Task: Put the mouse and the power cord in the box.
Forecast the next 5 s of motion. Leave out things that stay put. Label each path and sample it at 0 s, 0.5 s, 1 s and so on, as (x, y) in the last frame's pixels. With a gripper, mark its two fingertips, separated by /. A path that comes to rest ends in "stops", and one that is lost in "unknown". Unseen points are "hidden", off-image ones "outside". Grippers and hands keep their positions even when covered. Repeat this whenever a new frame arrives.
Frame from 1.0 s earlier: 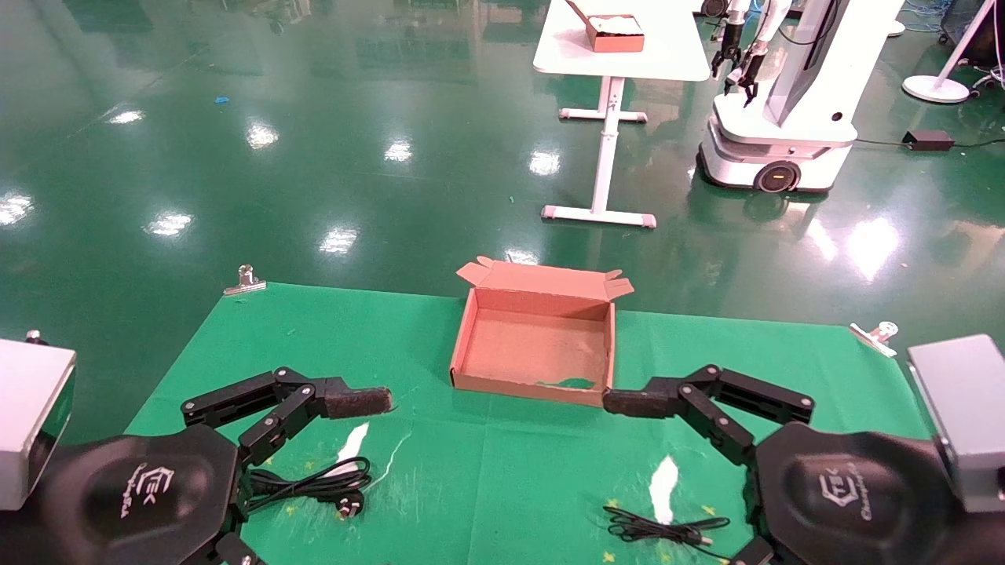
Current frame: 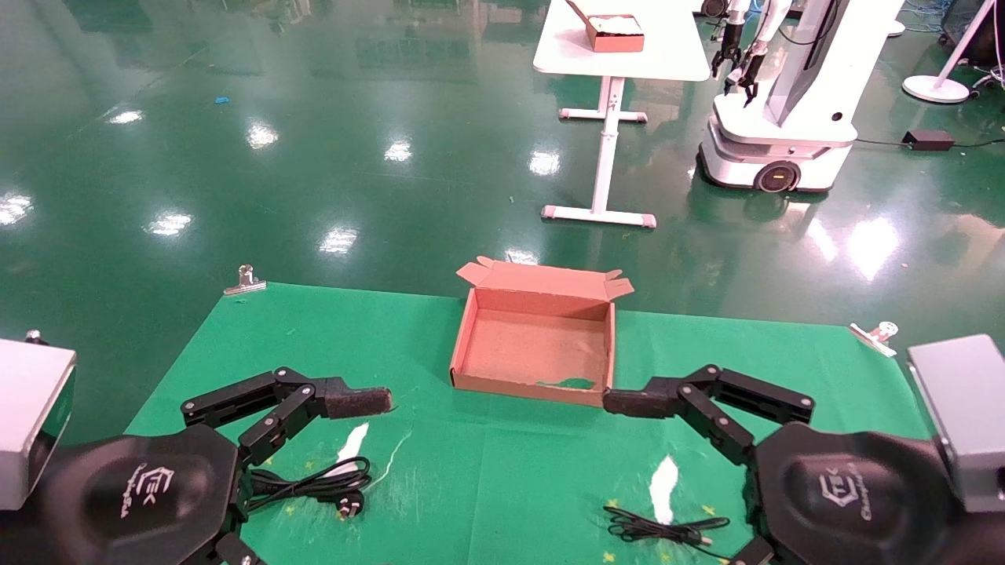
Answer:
black coiled power cord: (308, 487) (308, 487) (308, 487) (308, 487) (308, 487) (308, 487) (308, 487) (308, 487) (308, 487) (312, 475) (319, 457)
black wired mouse: hidden hidden hidden (795, 530) (795, 530) (795, 530) (795, 530) (795, 530) (795, 530) (787, 524) (775, 512)
robot's left gripper: (379, 560)/(377, 421) (385, 563)/(382, 430) (364, 554)/(373, 465) (313, 516)/(328, 449) (299, 512)/(317, 449) (287, 508)/(304, 447) (280, 511)/(296, 450) (275, 514)/(292, 453) (280, 508)/(294, 459) (288, 497)/(294, 471) (292, 485)/(295, 475)
robot's right gripper: (612, 537)/(621, 403) (621, 555)/(627, 422) outside/(693, 469) (739, 560)/(722, 485) (718, 553)/(695, 484) (703, 547)/(680, 480) (704, 548)/(683, 481) (702, 543)/(684, 478) (697, 536)/(682, 487) (690, 523)/(683, 500) (681, 503)/(680, 497)

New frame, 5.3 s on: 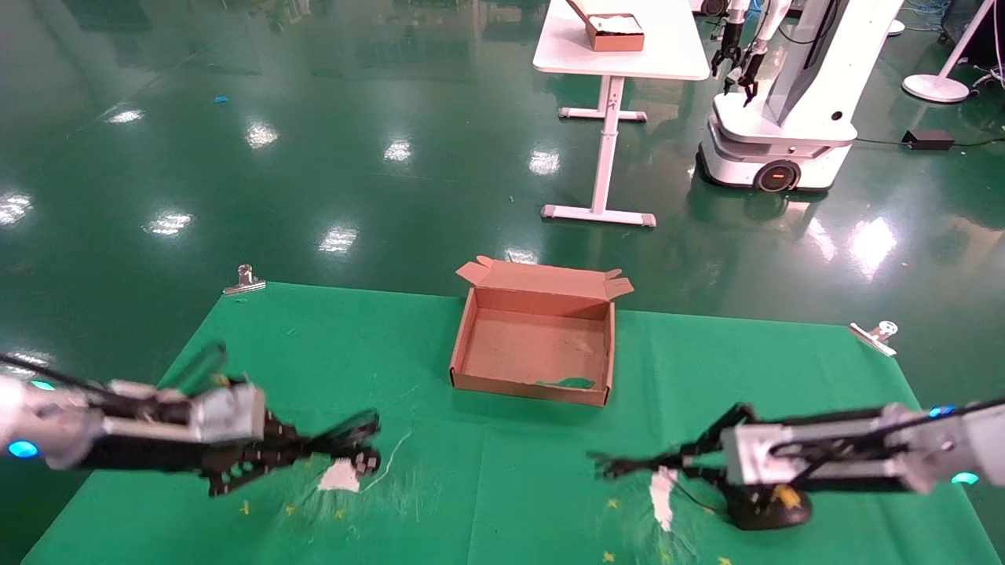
black coiled power cord: (324, 446) (376, 279) (416, 185) (436, 201) (455, 217) (542, 336) (581, 384) (552, 346) (534, 346) (528, 356) (528, 356)
black wired mouse: (768, 505) (651, 375) (579, 303) (573, 319) (567, 334) stops
robot's left gripper: (303, 450)/(304, 441) (369, 301)/(366, 293) (414, 203)/(410, 196) (423, 228)/(420, 221) (444, 242)/(442, 235) (529, 323)/(529, 315) (541, 385)/(542, 377) (524, 333)/(525, 326) (520, 335)/(521, 325) (525, 402)/(520, 374) (526, 446)/(508, 391)
robot's right gripper: (677, 450)/(676, 445) (659, 282)/(659, 277) (580, 241)/(582, 237) (576, 290)/(577, 286) (583, 310)/(586, 304) (659, 289)/(668, 267) (747, 357)/(753, 306) (805, 358)/(821, 295) (802, 349)/(820, 286) (758, 336)/(783, 272) (706, 336)/(735, 268)

